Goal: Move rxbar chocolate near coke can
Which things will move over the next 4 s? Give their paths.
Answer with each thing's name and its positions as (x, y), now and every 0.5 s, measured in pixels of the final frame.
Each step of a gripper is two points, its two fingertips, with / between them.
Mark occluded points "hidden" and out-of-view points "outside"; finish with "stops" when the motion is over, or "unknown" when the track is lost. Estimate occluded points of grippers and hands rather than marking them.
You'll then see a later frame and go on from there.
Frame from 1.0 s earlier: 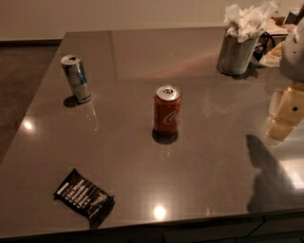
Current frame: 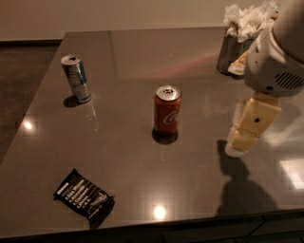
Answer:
black chocolate rxbar: (84, 196) (84, 196) (84, 196) (84, 196) (84, 196) (84, 196) (84, 196) (81, 186) (80, 178)
robot gripper: (234, 154)/(231, 138) (186, 171)/(184, 154) (150, 188)/(149, 169) (119, 205)/(121, 185) (101, 217)/(105, 196) (94, 225)/(100, 200) (90, 231)/(97, 204) (93, 214)/(100, 191) (103, 187)/(105, 169)

